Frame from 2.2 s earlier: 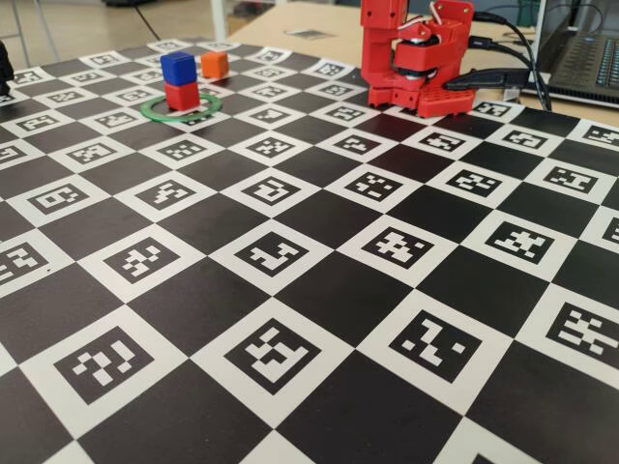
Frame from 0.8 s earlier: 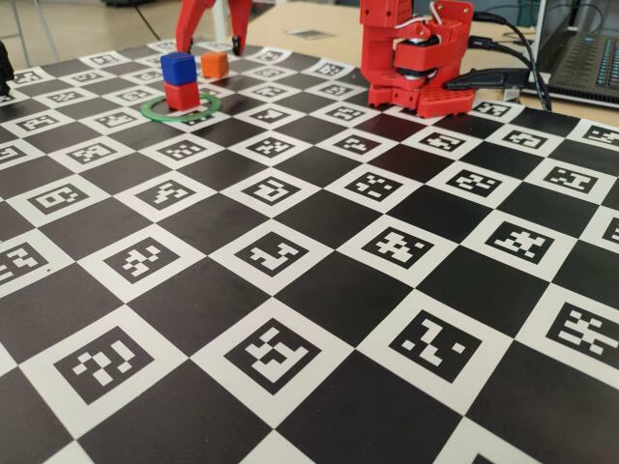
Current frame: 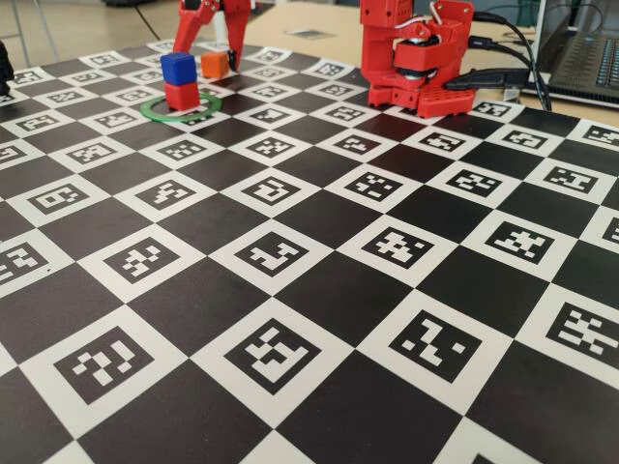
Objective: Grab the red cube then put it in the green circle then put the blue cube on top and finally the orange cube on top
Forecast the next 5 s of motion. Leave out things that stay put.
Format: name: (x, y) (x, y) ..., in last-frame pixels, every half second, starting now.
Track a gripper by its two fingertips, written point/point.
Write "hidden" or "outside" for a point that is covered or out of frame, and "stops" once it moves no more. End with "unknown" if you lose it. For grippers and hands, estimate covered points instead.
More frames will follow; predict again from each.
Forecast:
orange cube: (215, 65) (215, 65) (215, 65) (215, 65) (215, 65) (215, 65) (215, 65) (214, 60) (208, 35) (199, 0) hidden
red robot gripper: (179, 71)/(236, 73) (178, 71)/(234, 73) (180, 72)/(232, 70) (184, 73)/(229, 67) (186, 74)/(228, 66) (186, 74)/(227, 66) (205, 75)/(225, 65) (208, 70)/(222, 58) (202, 43)/(216, 34) (193, 5)/(208, 0) outside

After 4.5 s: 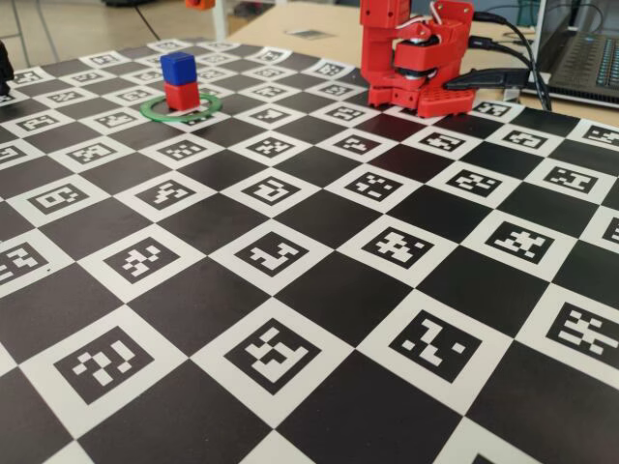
orange cube: (199, 0) hidden hidden hidden (176, 2) (176, 9) (173, 20) (172, 29) (175, 33) stops
red robot gripper: (193, 5)/(208, 0) outside outside outside (160, 12)/(192, 5) (161, 20)/(192, 12) (158, 32)/(190, 25) (155, 41)/(189, 34) (159, 45)/(192, 38) stops

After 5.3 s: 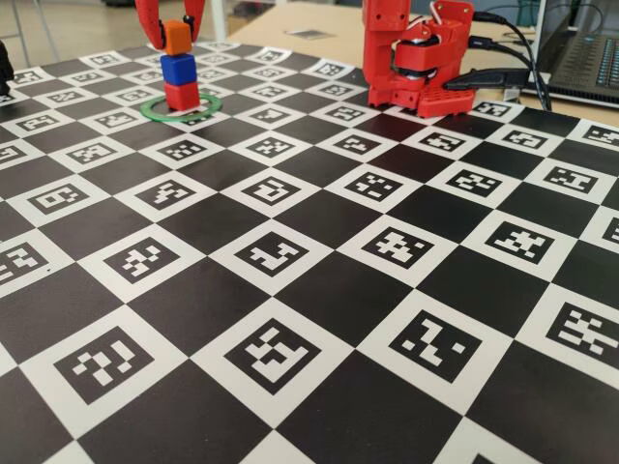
red robot gripper: (160, 49)/(192, 43) (147, 50)/(193, 44) (134, 51)/(194, 44) (121, 51)/(194, 45) outside outside outside outside (250, 45)/(246, 43) (277, 70)/(272, 69) (322, 116)/(315, 117)

